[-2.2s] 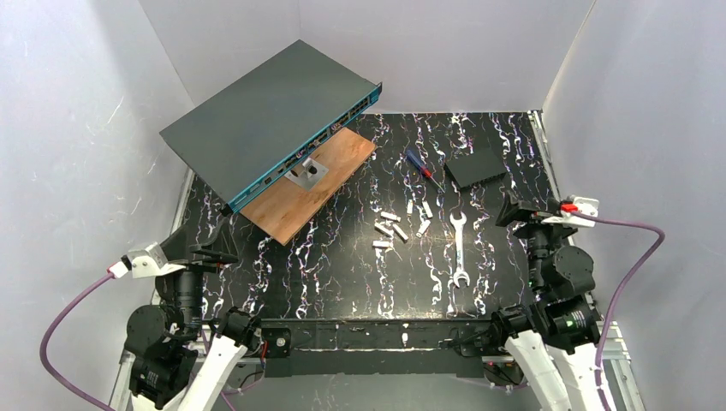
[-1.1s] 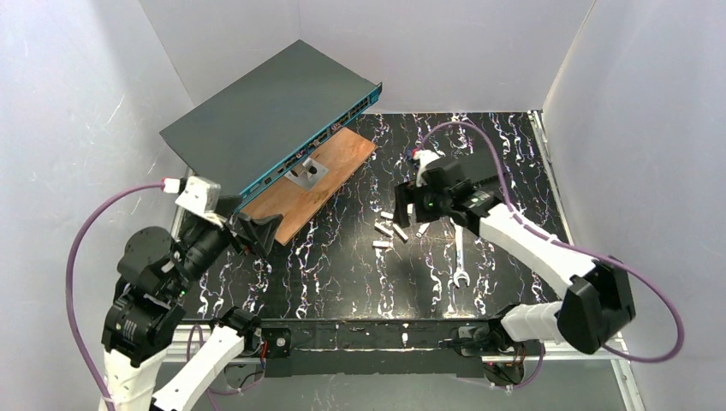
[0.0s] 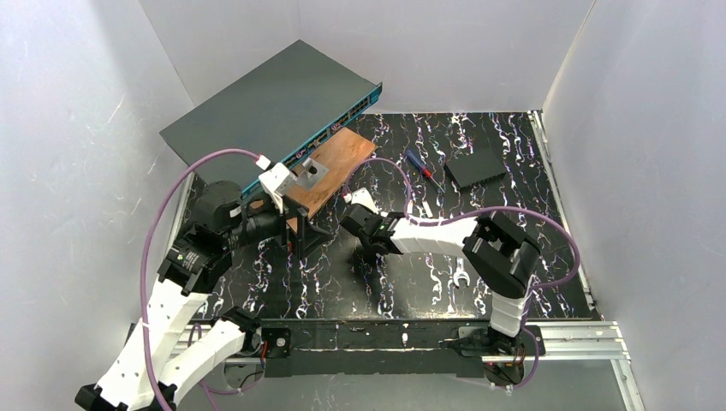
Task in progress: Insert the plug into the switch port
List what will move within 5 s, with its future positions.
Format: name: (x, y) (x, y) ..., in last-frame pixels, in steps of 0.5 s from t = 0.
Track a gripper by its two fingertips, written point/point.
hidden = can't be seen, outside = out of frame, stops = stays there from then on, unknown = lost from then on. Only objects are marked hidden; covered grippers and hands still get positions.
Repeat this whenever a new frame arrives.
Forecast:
small silver plug module: hidden hidden hidden hidden hidden (341, 239) (343, 232) (345, 227) (348, 223) (353, 215) (353, 205)
robot's left gripper: (309, 210)/(332, 234) (307, 211)/(332, 235) (306, 213)/(334, 225) (317, 225)/(345, 223) (327, 229)/(352, 219) (341, 226)/(358, 218) (345, 223)/(360, 216) (355, 217)/(356, 216) (356, 211)/(358, 210) (361, 202)/(362, 200) (355, 187)/(356, 186)
robot's right gripper: (371, 242)/(377, 239) (378, 246)/(378, 246) (375, 244)/(375, 244) (363, 249)/(363, 249) (344, 259)/(344, 259) (337, 251)/(337, 251) (340, 237)/(340, 237) (341, 232)/(341, 232) (343, 237)/(345, 230) (348, 257)/(351, 246) (358, 246)/(370, 228)

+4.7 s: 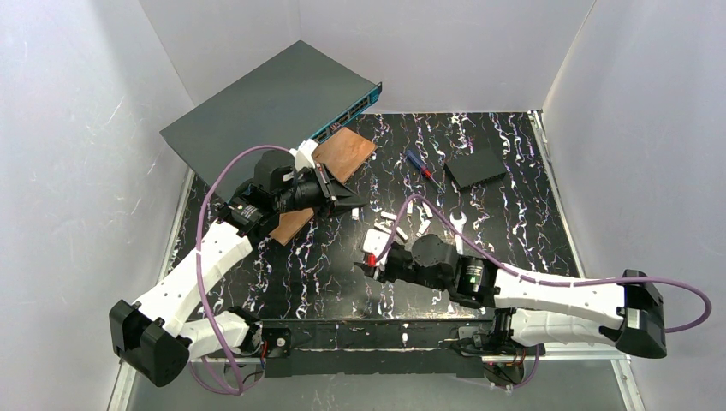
small silver plug module: (355, 212) (350, 199) (349, 196) (348, 196) (351, 195) (355, 194) (351, 186) (334, 172) (317, 169) (314, 174) (317, 176)
robot's left gripper: (362, 200)/(363, 198) (354, 185)/(355, 183) (353, 184)/(354, 182) (354, 184)/(355, 183) (355, 186)/(357, 184) (346, 188)/(357, 179) (299, 143)/(335, 148) (248, 134)/(289, 135) (200, 155)/(241, 139) (185, 211)/(218, 183) (184, 204)/(200, 169)
robot's right gripper: (353, 262)/(358, 247) (358, 232)/(376, 217) (348, 216)/(368, 205) (345, 205)/(359, 198) (347, 202)/(352, 199) (353, 200)/(358, 198) (352, 195)/(357, 192) (335, 180)/(339, 176) (322, 179)/(325, 175) stops

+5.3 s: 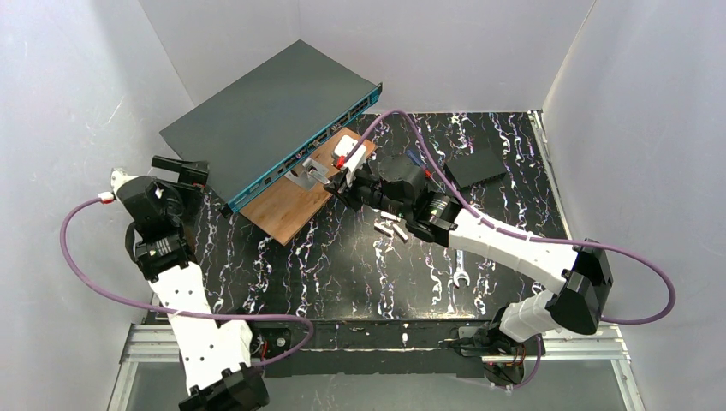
small silver plug module: (319, 177) (313, 177) (307, 176) (302, 174) (298, 172) (294, 172) stops
robot's left gripper: (195, 196)/(204, 161) (208, 186)/(202, 158) (216, 176)/(210, 152) (223, 174)/(219, 154) stops
robot's right gripper: (324, 185)/(327, 180) (320, 188)/(323, 184) (312, 182)/(315, 178) (305, 187)/(308, 183) (304, 181)/(308, 177) (296, 183)/(299, 180) (299, 182)/(303, 178) (300, 181)/(304, 178) (301, 178)/(305, 175) (300, 180)/(304, 177) (296, 182)/(300, 178)

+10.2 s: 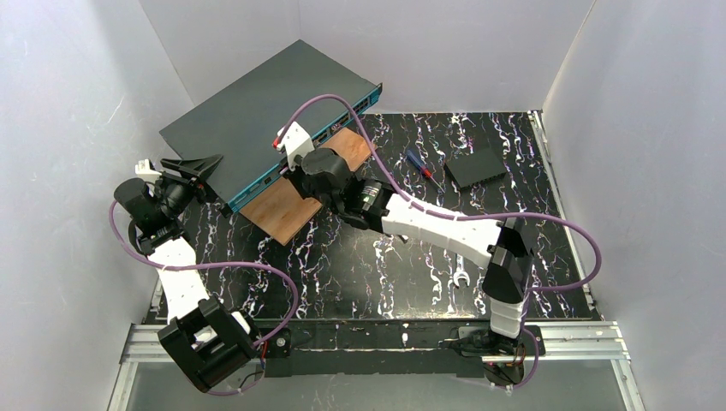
robot's right gripper: (288, 171)/(292, 167) (287, 169)/(292, 166) (300, 168)/(304, 165) (299, 175)/(299, 175) (297, 175)/(297, 175) (294, 171)/(294, 171) (292, 168)/(292, 168) (291, 166)/(291, 166) (291, 166)/(291, 166) (290, 165)/(290, 165) (307, 178)/(307, 177)

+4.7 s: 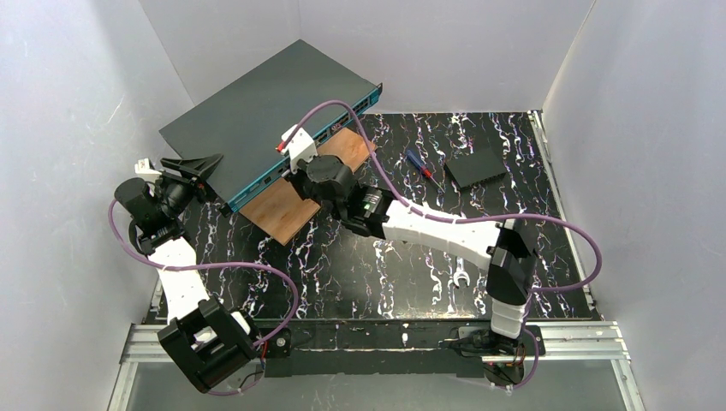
robot's right gripper: (291, 166)/(291, 166) (330, 188)/(334, 184) (389, 206)/(400, 201) (410, 208)/(425, 205) (412, 213)/(429, 209) (417, 215)/(435, 212) (425, 218)/(444, 215) (433, 231)/(452, 229) (428, 232)/(446, 229) (422, 243)/(439, 238) (420, 249)/(430, 246)

